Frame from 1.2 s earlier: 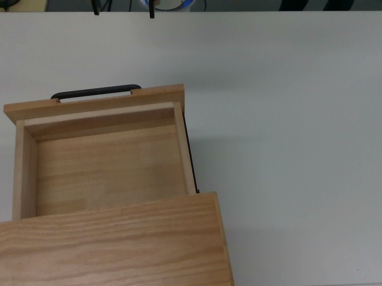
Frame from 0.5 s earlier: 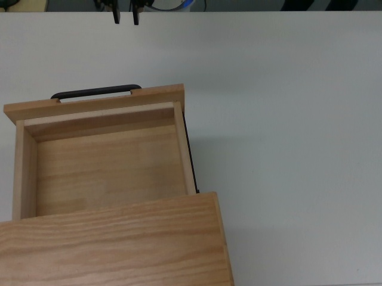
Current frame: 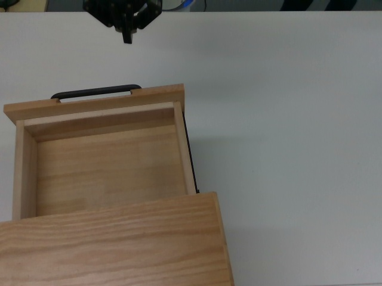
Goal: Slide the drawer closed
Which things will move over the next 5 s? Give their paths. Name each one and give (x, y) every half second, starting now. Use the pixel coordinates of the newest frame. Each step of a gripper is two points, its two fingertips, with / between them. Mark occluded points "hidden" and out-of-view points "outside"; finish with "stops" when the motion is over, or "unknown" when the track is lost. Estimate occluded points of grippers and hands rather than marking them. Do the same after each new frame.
wooden drawer with black handle: (105, 162) (105, 167) (108, 199) (111, 258) (112, 276) stops
gripper: (128, 40)/(129, 40) (121, 88)/(121, 88) (121, 117)/(121, 117) (122, 185)/(123, 185) (120, 197)/(120, 197) (130, 127)/(130, 127) (138, 30)/(139, 30) (114, 20)/(138, 22) (100, 14)/(149, 18) (104, 15)/(153, 18) (108, 13)/(157, 17)

